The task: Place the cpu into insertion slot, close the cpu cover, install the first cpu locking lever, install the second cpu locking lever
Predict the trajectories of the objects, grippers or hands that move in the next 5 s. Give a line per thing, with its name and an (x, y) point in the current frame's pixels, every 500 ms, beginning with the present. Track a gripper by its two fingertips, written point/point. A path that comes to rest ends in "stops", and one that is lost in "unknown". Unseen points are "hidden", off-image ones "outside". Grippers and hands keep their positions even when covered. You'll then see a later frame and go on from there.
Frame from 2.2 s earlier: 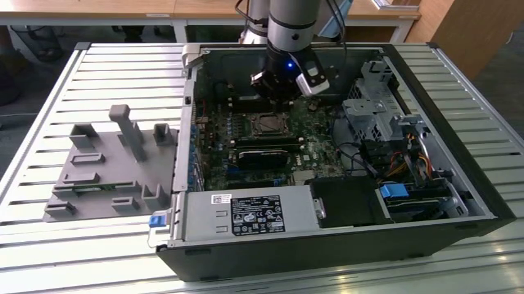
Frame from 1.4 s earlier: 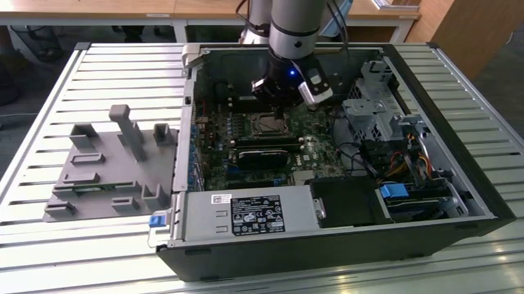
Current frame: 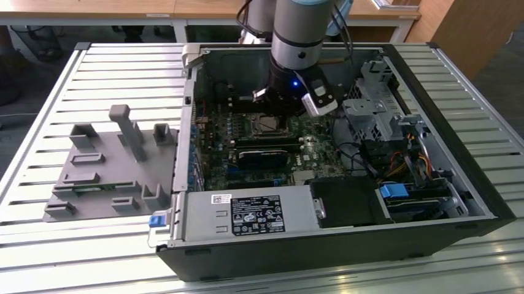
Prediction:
metal cpu locking lever: (279, 128) (278, 128) (276, 129) (275, 129) (273, 129) (272, 129) (271, 130) stops
gripper: (281, 130)/(281, 130) (280, 130)/(280, 130) (278, 131)/(278, 131) (272, 132)/(271, 132) (269, 134)/(269, 134) (268, 134)/(267, 134) (265, 135)/(265, 135) (263, 136)/(262, 136) (262, 137)/(261, 137) stops

